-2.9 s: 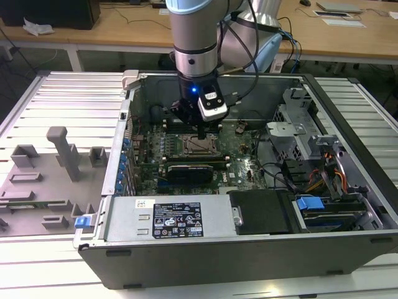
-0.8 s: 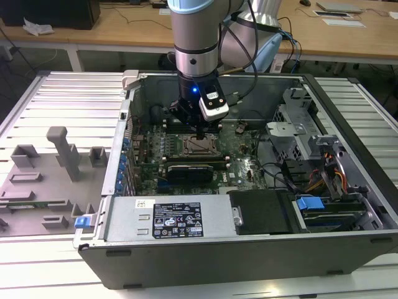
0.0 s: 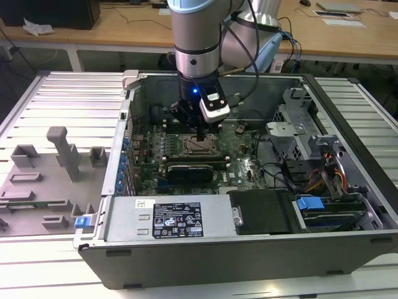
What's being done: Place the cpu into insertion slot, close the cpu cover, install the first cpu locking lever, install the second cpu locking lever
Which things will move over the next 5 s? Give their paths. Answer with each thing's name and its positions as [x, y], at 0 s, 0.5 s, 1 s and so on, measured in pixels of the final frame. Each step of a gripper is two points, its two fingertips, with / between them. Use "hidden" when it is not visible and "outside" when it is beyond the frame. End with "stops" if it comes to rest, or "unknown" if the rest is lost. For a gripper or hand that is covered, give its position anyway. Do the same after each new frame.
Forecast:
gripper: [201, 137]/[201, 137] [202, 144]/[201, 144] [202, 147]/[202, 147] [201, 148]/[200, 148] [197, 150]/[196, 150] [194, 155]/[194, 155] [192, 154]/[192, 154] [189, 154]/[189, 154] [185, 153]/[185, 153] stops

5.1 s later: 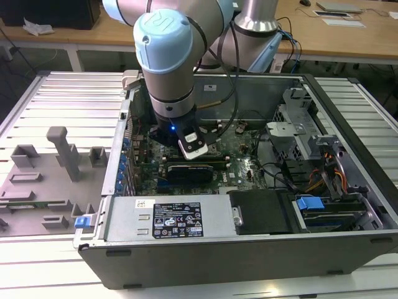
gripper: [183, 153]/[183, 153] [183, 148]/[183, 148] [183, 141]/[183, 141] [184, 138]/[184, 138] [190, 139]/[189, 139] [193, 142]/[193, 142] [193, 146]/[192, 146] [191, 150]/[191, 150] [188, 153]/[187, 153] [185, 154]/[185, 154] [184, 154]/[184, 154]

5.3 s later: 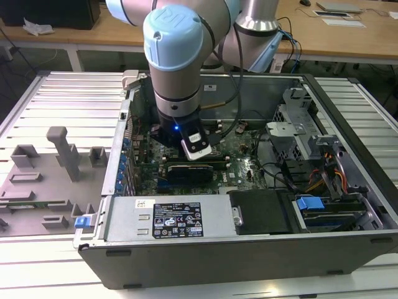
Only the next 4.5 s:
gripper: [183, 154]/[183, 154] [182, 154]/[182, 154] [182, 155]/[182, 155] [182, 150]/[182, 150] [183, 146]/[183, 146] [188, 147]/[187, 147] [195, 148]/[194, 147] [195, 145]/[195, 145] stops

